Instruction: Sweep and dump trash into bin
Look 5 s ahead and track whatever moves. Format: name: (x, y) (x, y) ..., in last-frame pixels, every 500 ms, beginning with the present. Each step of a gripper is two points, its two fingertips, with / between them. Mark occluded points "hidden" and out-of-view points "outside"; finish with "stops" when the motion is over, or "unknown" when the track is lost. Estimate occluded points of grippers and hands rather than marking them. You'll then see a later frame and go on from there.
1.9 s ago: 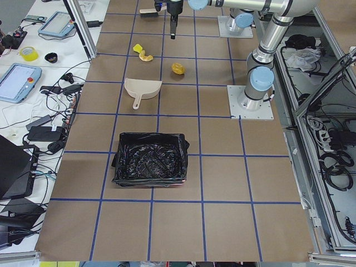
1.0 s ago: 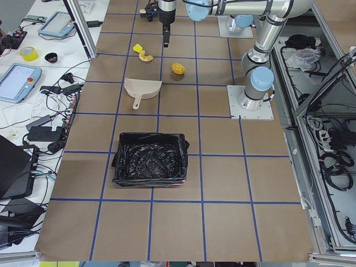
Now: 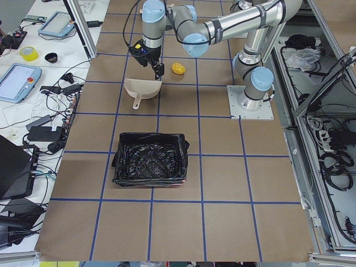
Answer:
robot's left gripper: (156, 79)/(146, 67) (155, 85)/(141, 76) (154, 89)/(137, 86) (149, 90)/(132, 91) (140, 88)/(124, 87) (137, 94)/(121, 92) (139, 99)/(124, 98) (145, 100)/(130, 99) (147, 101)/(132, 101) (147, 103)/(134, 102) (144, 104)/(137, 103)
robot's right gripper: outside outside outside outside outside (165, 1)/outside (164, 2)/outside (165, 7)/(163, 1) (166, 9)/(165, 3) stops

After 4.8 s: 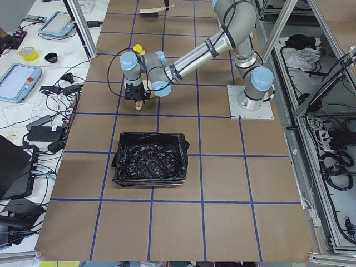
beige dustpan: (143, 90) (142, 90) (136, 85) (130, 76) (130, 70) (137, 69) (142, 67) (143, 65) stops
beige hand brush: (154, 11) (154, 11) (154, 11) (154, 11) (153, 12) (151, 14) (149, 17) (148, 25) hidden hidden hidden
robot's left gripper: (144, 103)/(137, 103) (141, 103)/(135, 103) (135, 100)/(129, 99) (130, 87)/(124, 87) (131, 80)/(126, 81) (136, 76)/(130, 77) (143, 75)/(138, 76) (144, 72)/(138, 73) stops
robot's right gripper: (167, 11)/(165, 5) (167, 12)/(166, 6) (167, 12)/(166, 8) (167, 12)/(166, 9) (166, 10)/(166, 8) (163, 12)/(163, 10) (163, 19)/(163, 16) (165, 27)/(165, 25) (162, 34)/(162, 32) (162, 41)/(162, 39) (165, 47)/(165, 45)

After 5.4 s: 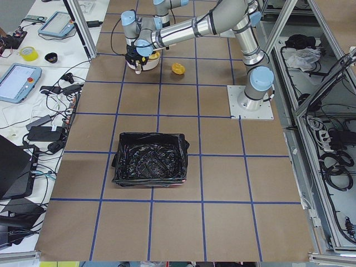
beige dustpan: (143, 62) (143, 60) (144, 59) (145, 58) (146, 58) (151, 60) (163, 65) (171, 72) (173, 80) stops
beige hand brush: (148, 48) hidden hidden hidden (155, 20) (160, 21) (169, 24) (176, 30) (178, 37) (179, 42) hidden
curved bread piece: (153, 56) (153, 56) (153, 56) (153, 55) (154, 55) (160, 57) (170, 63) (178, 70) (180, 77) stops
robot's left gripper: (142, 70)/(137, 71) (143, 70)/(138, 70) (143, 68)/(138, 68) (144, 67)/(139, 66) (144, 69)/(139, 69) (146, 69)/(141, 68) (157, 73)/(151, 73) (169, 84)/(164, 84) (175, 96)/(169, 96) (175, 96)/(170, 97) (176, 92)/(170, 92)
robot's right gripper: (168, 51)/(168, 49) (166, 51)/(166, 49) (165, 46)/(165, 44) (169, 33)/(170, 31) (168, 22)/(168, 20) (172, 21)/(172, 19) (181, 24)/(182, 22) (188, 33)/(188, 31) (188, 40)/(189, 38) (192, 47)/(192, 45) (197, 51)/(197, 49)

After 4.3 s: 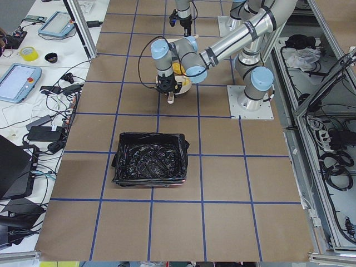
beige dustpan: (175, 85) (175, 83) (175, 81) (175, 79) (174, 76) (172, 73) (170, 70) (164, 70) (158, 70) (153, 77) (148, 88)
beige hand brush: (179, 42) hidden hidden hidden hidden hidden (175, 51) (168, 39) (161, 26) (157, 17) (155, 10)
curved bread piece: (182, 82) (182, 80) (183, 77) (182, 75) (181, 73) (180, 70) (177, 67) (172, 67) (166, 68) (162, 75) (159, 86)
orange potato-like lump: (178, 68) (178, 68) (178, 68) (178, 68) (178, 68) (177, 67) (175, 65) (170, 65) (165, 65) (162, 71) (158, 81)
robot's left gripper: (175, 97)/(169, 98) (175, 93)/(170, 93) (176, 91)/(171, 92) (176, 88)/(171, 89) (176, 87)/(171, 88) (174, 83)/(169, 83) (172, 81)/(167, 81) (169, 81)/(163, 80) (161, 83)/(155, 83) (158, 95)/(153, 95) (154, 106)/(148, 106)
robot's right gripper: (190, 45)/(191, 42) (195, 50)/(195, 47) (199, 53)/(199, 50) (199, 60)/(200, 58) (195, 67)/(195, 64) (194, 62)/(194, 60) (193, 52)/(193, 49) (186, 39)/(186, 36) (176, 28)/(176, 26) (173, 20)/(173, 18) (169, 11)/(169, 9)

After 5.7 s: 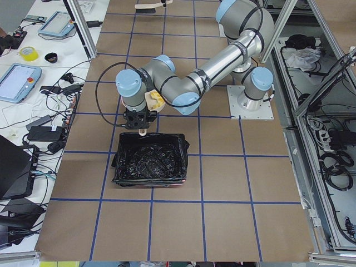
beige dustpan: (144, 103) (145, 124) (147, 144) (149, 159) (152, 170) (155, 180) (152, 177) (149, 173) (146, 171) (145, 170) (148, 170)
beige hand brush: (151, 7) (151, 8) (152, 9) (153, 10) (154, 11) (155, 11) (155, 12) stops
yellow sponge piece: hidden hidden hidden hidden hidden hidden hidden (137, 162) (139, 161) (142, 161) (145, 162)
curved bread piece: (156, 102) (158, 122) (159, 142) (161, 156) (163, 166) (165, 176) (162, 170) (160, 165) (161, 156) (163, 149) (163, 149)
orange potato-like lump: (155, 97) (157, 116) (159, 136) (160, 151) (162, 161) (164, 172) (162, 166) (160, 160) hidden hidden hidden
robot's left gripper: (147, 124)/(141, 124) (146, 146)/(138, 146) (146, 167)/(139, 167) (146, 181)/(137, 181) (145, 196)/(137, 196) (148, 202)/(139, 201) (144, 194)/(135, 193) (137, 184)/(128, 184) (134, 181)/(126, 181) (128, 168)/(119, 167) (128, 168)/(120, 168)

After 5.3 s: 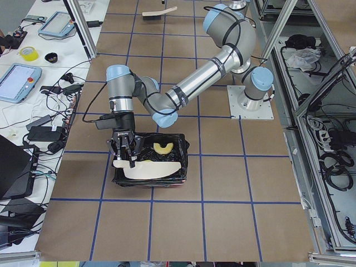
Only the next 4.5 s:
beige dustpan: (150, 170) (152, 169) (154, 169) (140, 168) (136, 149) (132, 129) (129, 110) (125, 99) (123, 92) (125, 92)
yellow sponge piece: (147, 162) hidden hidden hidden hidden hidden (153, 175) stops
robot's left gripper: (132, 169)/(124, 169) (138, 169)/(130, 169) (134, 168)/(126, 168) (119, 164)/(111, 163) (117, 152)/(110, 150) (123, 138)/(116, 136) (116, 121)/(109, 119) (115, 109)/(108, 108) (120, 105)/(114, 104) (127, 105)/(121, 105)
robot's right gripper: (163, 5)/outside (165, 2)/outside outside outside outside outside outside stops

